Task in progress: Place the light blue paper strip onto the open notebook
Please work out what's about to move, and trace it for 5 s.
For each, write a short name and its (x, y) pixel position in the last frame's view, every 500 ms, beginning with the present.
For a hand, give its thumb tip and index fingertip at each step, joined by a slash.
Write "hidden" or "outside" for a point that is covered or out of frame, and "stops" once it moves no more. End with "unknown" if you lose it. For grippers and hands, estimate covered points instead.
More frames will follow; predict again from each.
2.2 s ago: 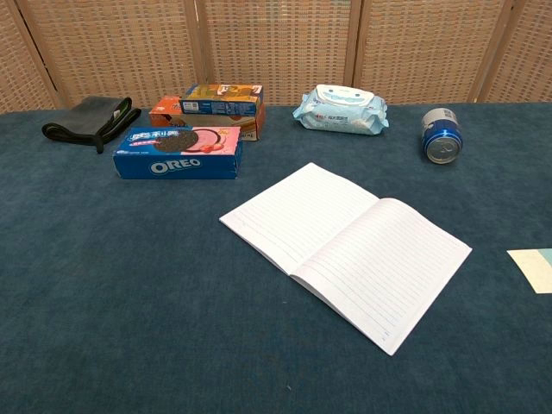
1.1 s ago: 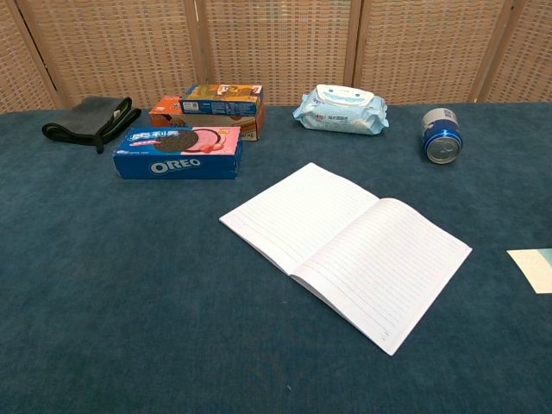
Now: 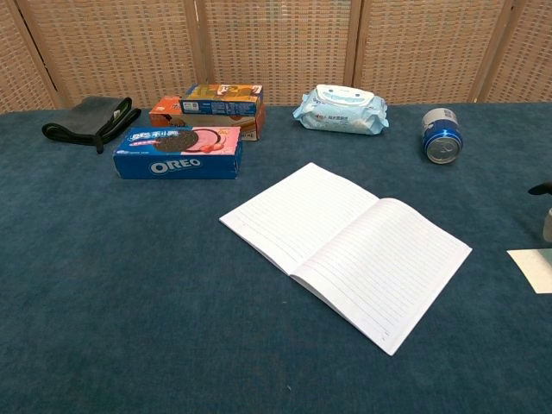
light blue paper strip: (542, 270) (542, 270) (542, 270) (543, 272) (543, 263) (543, 244) (530, 181) (419, 132) (334, 166) (316, 202) (318, 216)
five-fingered robot hand: (550, 281)/(548, 239) (550, 285)/(542, 242) (550, 287)/(539, 243) (550, 290)/(543, 249) (550, 281)/(544, 243) (550, 261)/(538, 226) (540, 202)/(497, 166) (430, 159)/(373, 128) (350, 186)/(296, 165) (333, 217)/(284, 200) (333, 232)/(283, 212)

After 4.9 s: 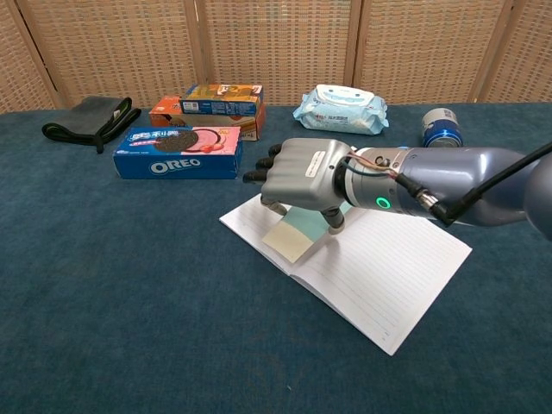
five-fingered robot hand: (333, 231)/(285, 213) (332, 234)/(275, 210) (316, 208)/(251, 191) (317, 188)/(267, 193) (325, 213)/(279, 217) (317, 226)/(276, 230) (321, 240)/(280, 242) (328, 247)/(283, 248) (323, 243)/(278, 245) (311, 229)/(268, 233) (316, 189)/(270, 194)

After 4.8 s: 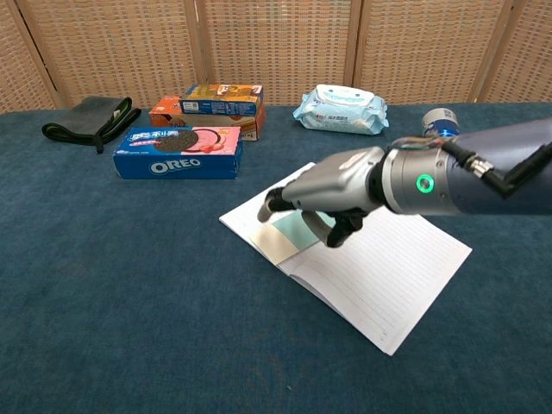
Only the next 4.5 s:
light blue paper strip: (317, 220) (317, 220) (317, 220) (318, 222) (302, 223) (318, 219) (317, 224) (320, 225) stops
five-fingered robot hand: (305, 214)/(262, 220) (332, 153)/(282, 154) (359, 199)/(319, 202) (366, 210)/(326, 212) (351, 207)/(310, 212) (368, 204)/(326, 210) (369, 207)/(324, 212) (370, 206)/(326, 213) (368, 198)/(324, 206) (374, 149)/(326, 134)

